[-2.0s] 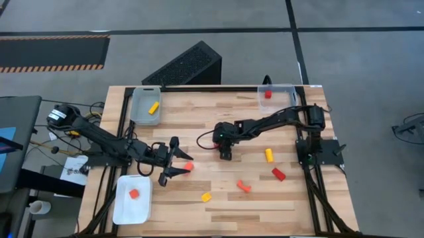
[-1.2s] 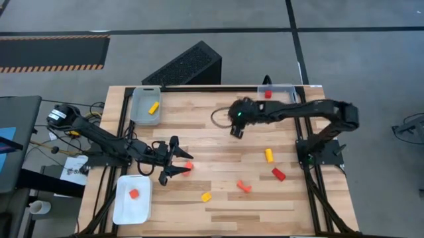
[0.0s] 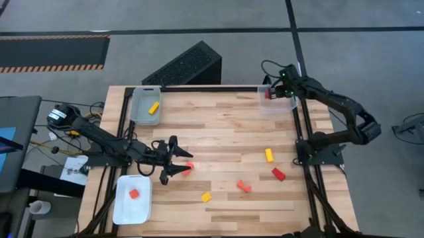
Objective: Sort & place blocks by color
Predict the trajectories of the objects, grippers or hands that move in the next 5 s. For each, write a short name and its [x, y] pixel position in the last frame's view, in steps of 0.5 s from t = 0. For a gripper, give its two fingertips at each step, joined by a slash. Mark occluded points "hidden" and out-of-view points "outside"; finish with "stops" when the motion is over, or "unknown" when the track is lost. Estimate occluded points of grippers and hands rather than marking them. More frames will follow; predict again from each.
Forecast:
red rectangular block: [268, 95] [264, 97] [267, 102] [268, 105] stops
robot's left gripper: [193, 157]/[192, 167] [194, 156]/[192, 166] [194, 156]/[192, 166] [194, 156]/[192, 167] [194, 156]/[192, 166] [194, 156]/[192, 167] [194, 156]/[192, 167] [193, 161]/[191, 171] [185, 157]/[188, 166] [181, 161]/[183, 168] [185, 155]/[188, 163]
robot's right gripper: [276, 91]/[282, 91] [269, 96]/[274, 95] [263, 101]/[268, 100] [263, 105]/[268, 104] [262, 106]/[269, 104] [261, 102]/[269, 100] [256, 103]/[264, 98] [239, 125]/[245, 116] [230, 147]/[236, 137] [232, 150]/[239, 140] [233, 148]/[240, 137]

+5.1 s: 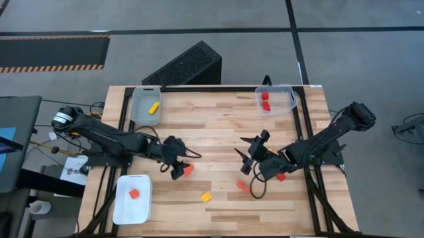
orange rectangular block: [187, 169] [187, 169] [188, 169] [189, 169] hidden hidden [143, 180] [135, 186] [139, 193] [139, 197] [138, 198]
robot's left gripper: [187, 156]/[189, 165] [182, 159]/[184, 168] [182, 157]/[186, 170] [184, 159]/[189, 172] [183, 162]/[186, 171] [168, 169]/[169, 173] [136, 180]/[139, 184] [129, 189]/[132, 193] [137, 200]/[140, 203] [136, 199]/[139, 203] [132, 199]/[138, 206]
robot's right gripper: [234, 149]/[241, 138] [240, 156]/[245, 144] [240, 155]/[245, 143] [240, 155]/[245, 144] [240, 155]/[246, 143] [240, 153]/[246, 142] stops

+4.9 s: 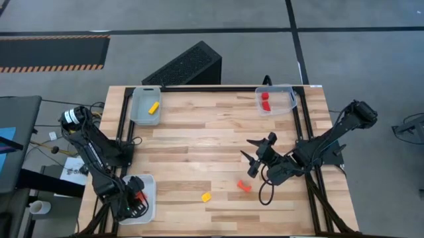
robot's left gripper: [133, 199]/[138, 206] [142, 194]/[146, 203] [166, 171]/[168, 181] [184, 167]/[183, 181] [188, 160]/[188, 174] [193, 153]/[192, 166] stops
robot's right gripper: [240, 151]/[247, 140] [240, 151]/[247, 140] [240, 151]/[247, 141] [240, 151]/[247, 140] [239, 157]/[244, 146] [240, 157]/[245, 147] [255, 162]/[261, 153] [259, 173]/[264, 163] [259, 181]/[264, 171] [268, 169]/[275, 160] [266, 152]/[274, 145]

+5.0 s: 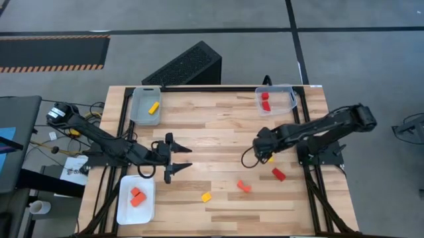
robot's left gripper: [192, 152]/[192, 164] [193, 166]/[193, 178] [206, 189]/[205, 201] [204, 189]/[205, 200] [204, 191]/[207, 201] [207, 193]/[209, 204] [209, 193]/[211, 204] [202, 190]/[202, 195] [195, 161]/[196, 166] [168, 116]/[171, 120] [151, 103]/[154, 105]
robot's right gripper: [266, 152]/[274, 145] [261, 147]/[269, 140] [260, 150]/[267, 143] [259, 151]/[266, 143] [258, 151]/[266, 143] [258, 150]/[266, 142] [258, 150]/[265, 143] [258, 150]/[265, 142] [256, 150]/[263, 142] [255, 149]/[262, 141] [251, 149]/[257, 141]

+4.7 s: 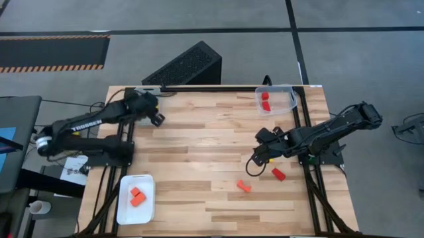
red rectangular block: [279, 175] [279, 175] [279, 175] [279, 175] [279, 175] hidden hidden hidden hidden hidden [249, 133]
robot's left gripper: [153, 105]/[156, 108] [150, 103]/[153, 105] [149, 107]/[155, 109] [149, 102]/[156, 106] [158, 99]/[162, 104] [173, 128]/[173, 134] [183, 147]/[183, 153] [187, 150]/[187, 156] stops
robot's right gripper: [253, 149]/[260, 141] [251, 149]/[257, 141] [250, 150]/[257, 142] [251, 149]/[258, 141] [251, 151]/[258, 143] [272, 172]/[278, 163] [280, 181]/[287, 173] [279, 179]/[286, 171] [276, 181]/[282, 173] [276, 176]/[278, 173] [232, 146]/[235, 142]

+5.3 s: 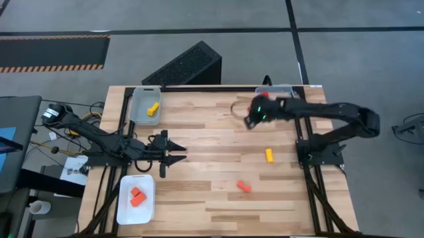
red rectangular block: [252, 109] [261, 107] [271, 106] stops
robot's right gripper: [248, 119]/[252, 116] [271, 100]/[276, 99] [270, 107]/[274, 105] [270, 107]/[276, 105] [271, 105]/[281, 103] [264, 111]/[273, 106] [250, 137]/[259, 130] [235, 156]/[242, 147] [233, 156]/[240, 148] stops

